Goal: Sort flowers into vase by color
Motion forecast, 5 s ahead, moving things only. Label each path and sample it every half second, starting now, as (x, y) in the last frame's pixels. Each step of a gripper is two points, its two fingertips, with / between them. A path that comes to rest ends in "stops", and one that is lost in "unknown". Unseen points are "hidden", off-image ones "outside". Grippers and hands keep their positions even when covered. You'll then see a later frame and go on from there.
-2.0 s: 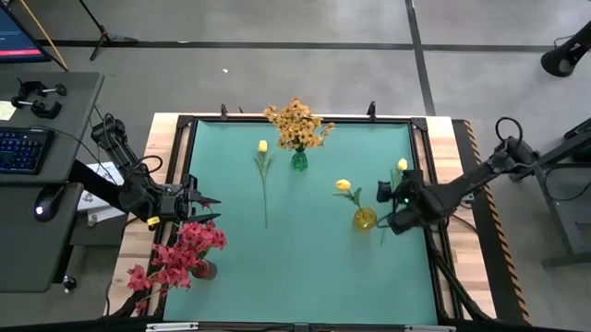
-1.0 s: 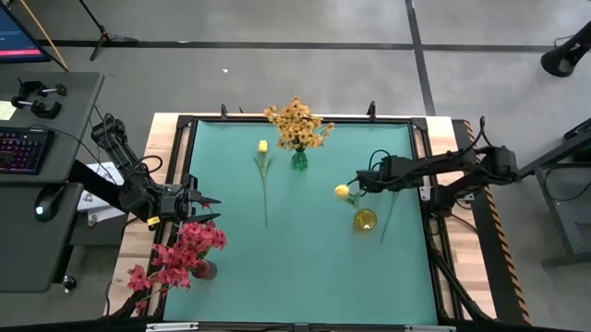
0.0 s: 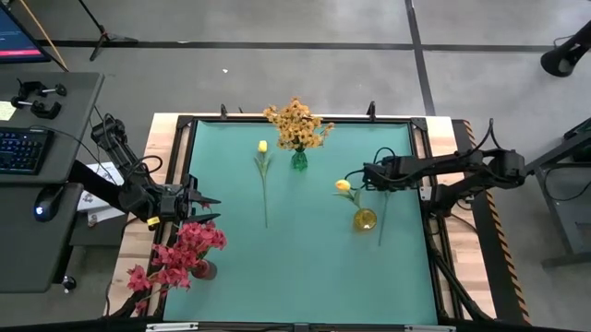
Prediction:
yellow tulip: (387, 192) (382, 180) (382, 173) (385, 167) (379, 171) (369, 181) (363, 192) (358, 196) stops
yellow tulip: (351, 196) (351, 196) (353, 206) (355, 219) (356, 224) stops
robot's right gripper: (386, 186)/(395, 186) (385, 178)/(385, 178) (374, 155)/(374, 155) (384, 161)/(384, 161) (376, 169)/(376, 169) (368, 179)/(368, 179) (361, 189)/(364, 186) (354, 211)/(361, 198) (368, 190)/(375, 176) (370, 144)/(380, 140) (341, 155)/(342, 154)

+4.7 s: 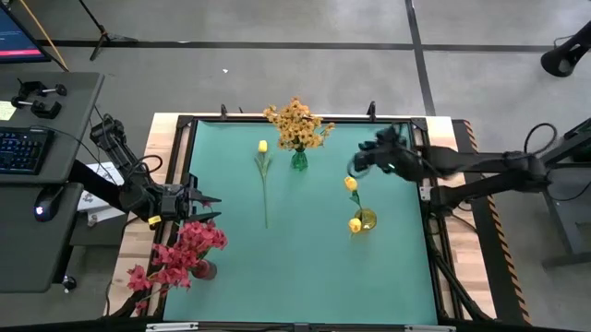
yellow tulip: (356, 196) (354, 197) (353, 198) (352, 198) (349, 200) stops
robot's right gripper: (360, 144)/(365, 142) (332, 164)/(332, 164) (308, 186)/(308, 186) (294, 195)/(294, 195) (287, 199)/(287, 199) (271, 208)/(271, 208) (264, 203)/(264, 203) (262, 214)/(262, 214) (262, 209)/(262, 209) (264, 209)/(264, 209) (271, 223)/(271, 223)

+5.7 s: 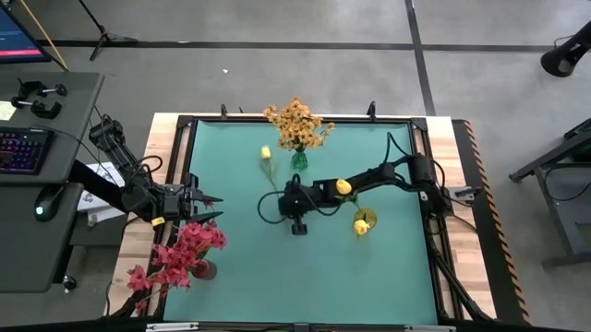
yellow tulip: (351, 198) (353, 197) (359, 196) (360, 196) (361, 197) (360, 195) (359, 191) (358, 184) (351, 182) stops
yellow tulip: (272, 177) (274, 190) (284, 193) (286, 189) stops
yellow tulip: (361, 225) (359, 225) (359, 225) (359, 225) (366, 218) (367, 213) (364, 210) (363, 207) (361, 204) stops
robot's right gripper: (284, 217)/(284, 217) (295, 229)/(295, 229) (315, 218)/(315, 218) (324, 206)/(324, 206) (345, 195)/(345, 195) (331, 200)/(331, 200) (310, 204)/(310, 204) (287, 192)/(287, 192) (288, 190)/(288, 182) (288, 188)/(290, 178) (292, 190)/(294, 180)

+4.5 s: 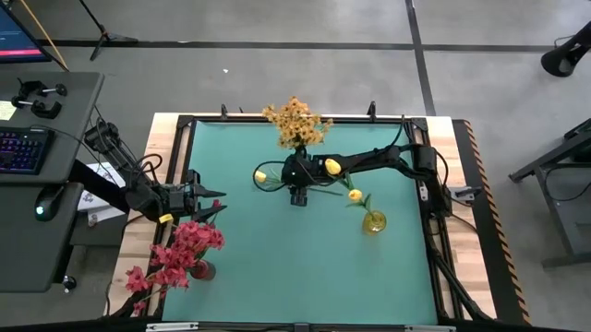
yellow tulip: (346, 183) (346, 183) (345, 183) (349, 185) (357, 186) (363, 188) (360, 194) (357, 200) (358, 203) stops
yellow tulip: (287, 185) (287, 185) (287, 185) (283, 191) (279, 193) (274, 185) (270, 172) (273, 160) (311, 150) (348, 141) (358, 156)
yellow tulip: (361, 203) (361, 203) (361, 203) (361, 203) (362, 204) (362, 207) (359, 209) (358, 211) (363, 212) (368, 213) (367, 215)
robot's right gripper: (288, 188)/(290, 178) (292, 190)/(294, 180) (298, 194)/(300, 185) (299, 194)/(299, 194) (293, 195)/(293, 195) (287, 187)/(287, 187) (284, 176)/(284, 176) (283, 168)/(283, 168) (312, 151)/(312, 151) (354, 151)/(354, 151) (366, 165)/(366, 165)

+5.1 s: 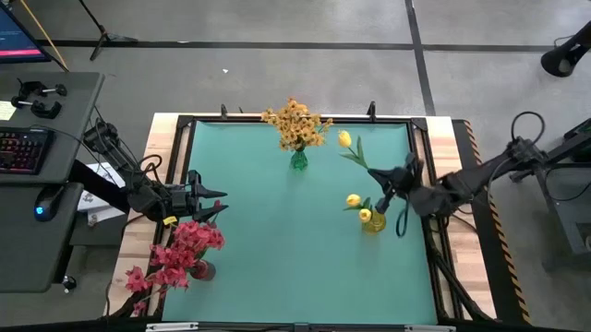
yellow tulip: (359, 160) (370, 172) (371, 175) (372, 175) (368, 183) (365, 190) (363, 195) stops
robot's left gripper: (227, 196)/(228, 206) (227, 196)/(228, 206) (227, 196)/(228, 205) (228, 193)/(228, 203) (229, 191)/(230, 200) (229, 191)/(230, 201) (229, 191)/(230, 201) (229, 191)/(230, 201) (229, 191)/(230, 201) (226, 176)/(229, 186) (225, 156)/(229, 165)
robot's right gripper: (368, 169)/(368, 169) (373, 185)/(373, 185) (373, 188)/(373, 188) (374, 184)/(374, 184) (370, 188)/(370, 188) (365, 196)/(365, 196) (365, 199)/(371, 189) (383, 187)/(391, 175) (386, 165)/(389, 162) (382, 165)/(382, 165) (380, 168)/(380, 168)

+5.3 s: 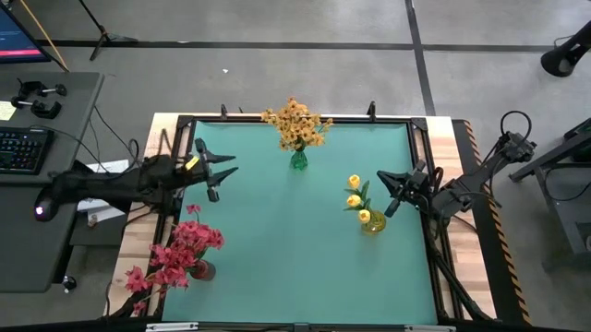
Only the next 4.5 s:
yellow tulip: (362, 196) (362, 196) (362, 196) (357, 204) (353, 212) stops
robot's left gripper: (235, 157)/(238, 166) (240, 177)/(241, 185) (240, 177)/(241, 185) (240, 178)/(240, 186) (240, 177)/(240, 186) (240, 179)/(241, 187) (240, 179)/(241, 187) (231, 178)/(231, 187) stops
robot's right gripper: (377, 172)/(377, 172) (375, 177)/(376, 177) (373, 183)/(373, 183) (365, 198)/(365, 198) (356, 179)/(357, 179) (357, 188)/(357, 188) (358, 184)/(358, 184) (361, 184)/(361, 184) (374, 176)/(374, 176) (374, 178)/(374, 178)

